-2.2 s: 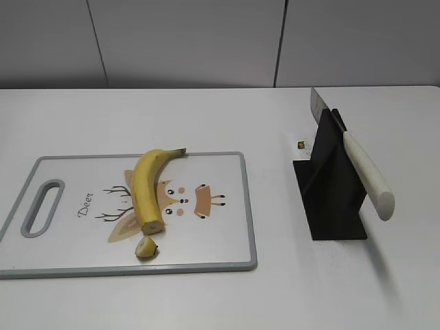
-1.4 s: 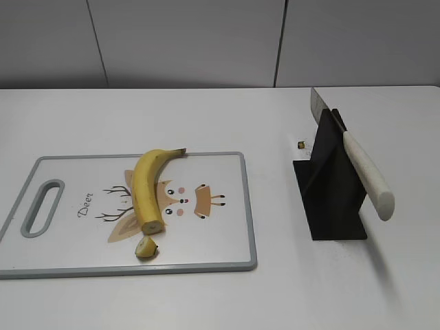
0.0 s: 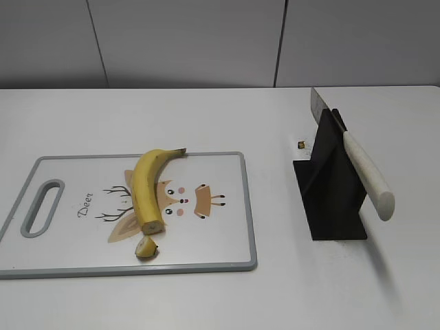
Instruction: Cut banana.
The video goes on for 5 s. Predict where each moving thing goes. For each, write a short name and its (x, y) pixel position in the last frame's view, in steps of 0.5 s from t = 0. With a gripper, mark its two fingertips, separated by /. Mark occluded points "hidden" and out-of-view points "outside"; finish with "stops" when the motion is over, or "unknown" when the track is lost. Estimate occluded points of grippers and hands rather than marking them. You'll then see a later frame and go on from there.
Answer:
white-handled knife: (353, 154) (353, 154) (353, 154) (353, 154) (353, 154) (353, 154) (354, 155) (357, 156) (363, 133) (379, 65) (372, 17)
robot's right gripper: outside outside outside (413, 168)/outside (358, 175)/(402, 168) (346, 197)/(386, 189) (344, 206)/(373, 202) (353, 214)/(367, 213) (359, 181)/(373, 181) (387, 90)/(403, 91) (409, 42)/(424, 41)

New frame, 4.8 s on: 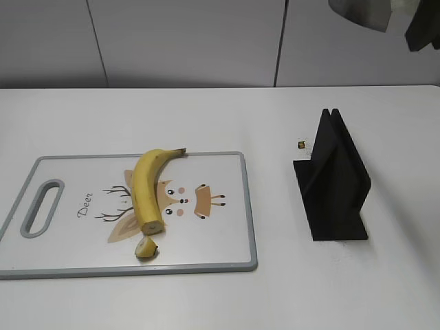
white-handled knife: (393, 7) (326, 38) (246, 87) (214, 116) (199, 136) (184, 157) (179, 183) (182, 191) (183, 202) (181, 189) (179, 177)
robot's left gripper: outside outside outside (84, 97)/(86, 140) (103, 140)/(102, 174) (99, 166)/(99, 166) (101, 209)/(101, 209) (108, 216)/(108, 216) (113, 234)/(113, 234) (114, 241)/(114, 241) (108, 232)/(108, 232)
robot's right gripper: (409, 43)/(425, 43) (364, 62)/(374, 56) (299, 102)/(300, 93) (259, 127)/(256, 118) (243, 134)/(240, 126) (241, 143)/(238, 134) (242, 185)/(240, 175) (241, 189)/(240, 179) (243, 213)/(241, 204) (242, 213)/(241, 204) (241, 191)/(240, 181)

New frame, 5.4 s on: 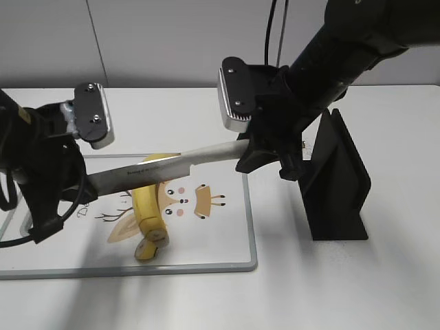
white-handled knife: (177, 166) (179, 150) (197, 151) (247, 123) (297, 95) (349, 69) (378, 101) (368, 116) (361, 130) (354, 147) (353, 153)
robot's left gripper: (96, 204)/(96, 204) (85, 182)/(85, 183) (68, 161)/(73, 203) outside outside outside outside stops
robot's right gripper: (241, 165)/(240, 154) (246, 151)/(244, 139) (260, 148)/(258, 137) (266, 125)/(269, 116) (294, 125)/(304, 122) (355, 107)/(369, 108) (377, 139)/(391, 141) (368, 151)/(381, 152) (360, 167)/(374, 167) (350, 180)/(368, 182) (369, 217)/(423, 214)

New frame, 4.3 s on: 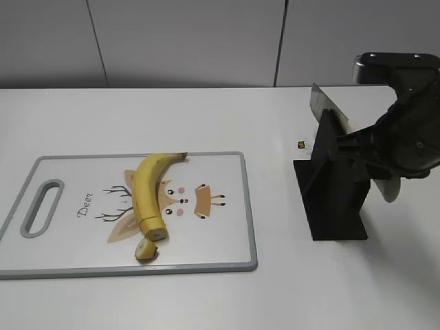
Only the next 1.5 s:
white-handled knife: (355, 142) (353, 152) stops
robot's right gripper: (356, 177)/(369, 177) (342, 200)/(389, 202) (426, 274)/outside outside

